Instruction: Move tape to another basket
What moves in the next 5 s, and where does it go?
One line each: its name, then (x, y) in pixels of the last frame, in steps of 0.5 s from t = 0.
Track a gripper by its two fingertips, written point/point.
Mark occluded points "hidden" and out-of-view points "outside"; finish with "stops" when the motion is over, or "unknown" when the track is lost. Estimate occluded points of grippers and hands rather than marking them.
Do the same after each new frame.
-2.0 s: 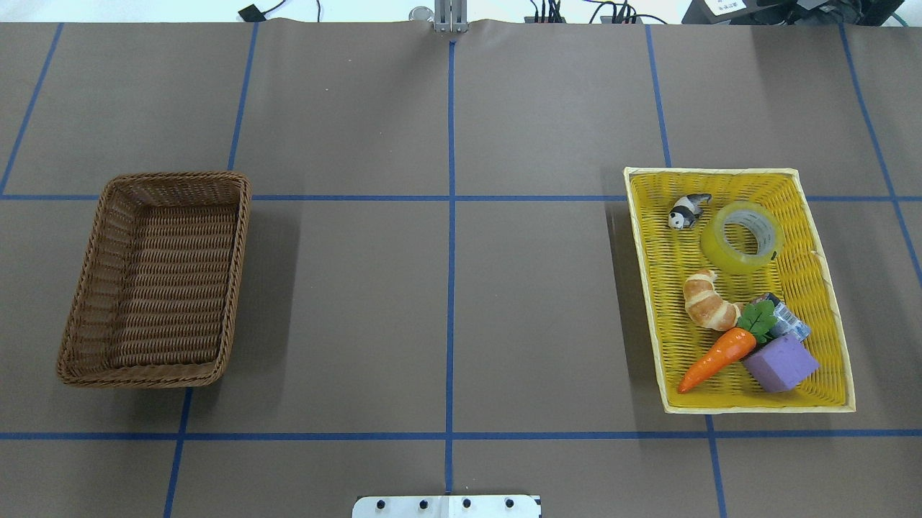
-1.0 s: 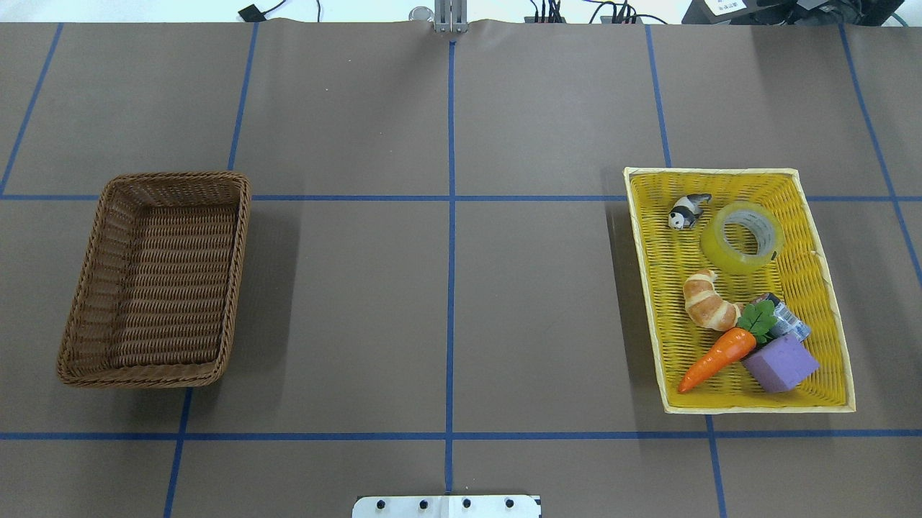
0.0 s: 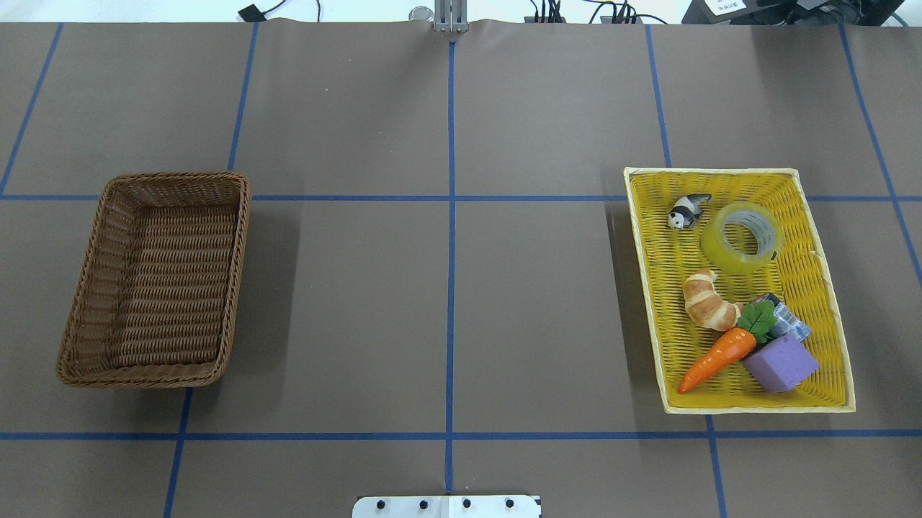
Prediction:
yellow tape roll: (740, 237) (740, 237) (740, 237) (740, 237) (740, 237) (740, 237) (738, 229) (727, 193) (717, 158) (637, 121) (558, 138)
robot's left gripper: outside outside outside outside outside outside outside outside outside outside outside/(25, 77)
robot's right gripper: outside (855, 178)/(896, 163) (788, 208)/(830, 194) (766, 219)/(808, 200) (748, 228)/(787, 208) (746, 235)/(782, 215) (749, 235)/(771, 223) (758, 213)/(767, 208) (737, 157)/(747, 154) (655, 127)/(665, 129) (576, 149)/(584, 154)

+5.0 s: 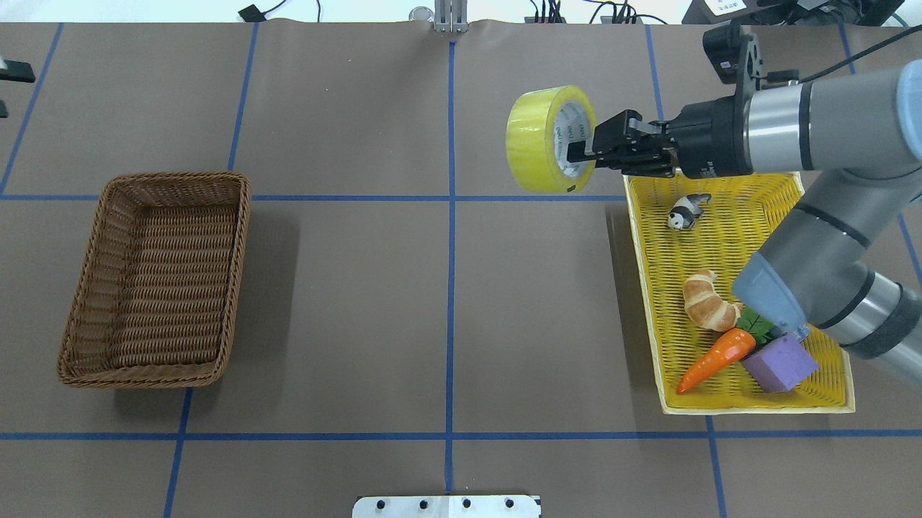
yellow tape roll: (552, 140) (489, 176) (454, 204) (419, 232) (392, 255) (390, 258) (388, 260) (383, 260) (374, 257) (360, 247) (314, 225)
robot's left gripper: (9, 107)/(33, 74) (143, 117)/(137, 58) (264, 163)/(236, 96) (320, 192)/(292, 124) (349, 221)/(325, 156) (373, 238)/(349, 174) (377, 237)/(353, 175) (380, 239)/(359, 183) (382, 228)/(374, 206) (375, 240)/(370, 224) (326, 167)/(324, 152)
robot's right gripper: (570, 152)/(578, 158) (503, 193)/(509, 200) (452, 219)/(460, 226) (424, 247)/(432, 254) (414, 271)/(422, 276) (413, 272)/(422, 278) (410, 274)/(419, 279) (409, 274)/(418, 280) (402, 260)/(425, 279) (409, 253)/(445, 284) (477, 198)/(508, 230)

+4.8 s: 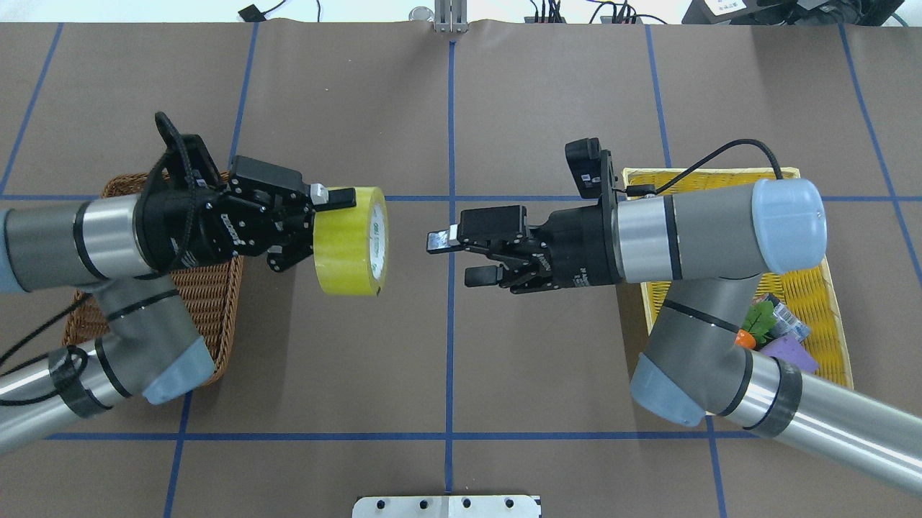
yellow tape roll: (351, 240) (276, 210) (201, 179) (132, 154) (115, 166) (125, 194) (143, 237) (155, 249) (168, 260) (176, 268) (176, 268)
robot's left gripper: (361, 214)/(356, 199) (289, 138)/(290, 124) (207, 101)/(212, 91) (154, 149)/(161, 144) (137, 160)/(146, 158) (159, 198)/(170, 200) (171, 245)/(184, 247) (139, 241)/(184, 249) (36, 222)/(89, 235) outside outside
robot's right gripper: (429, 243)/(463, 274) (531, 152)/(561, 181) (629, 76)/(673, 92) (704, 86)/(760, 76) (788, 108)/(844, 79) (842, 145)/(897, 114) (839, 154)/(894, 125) (863, 147)/(917, 118) outside outside outside

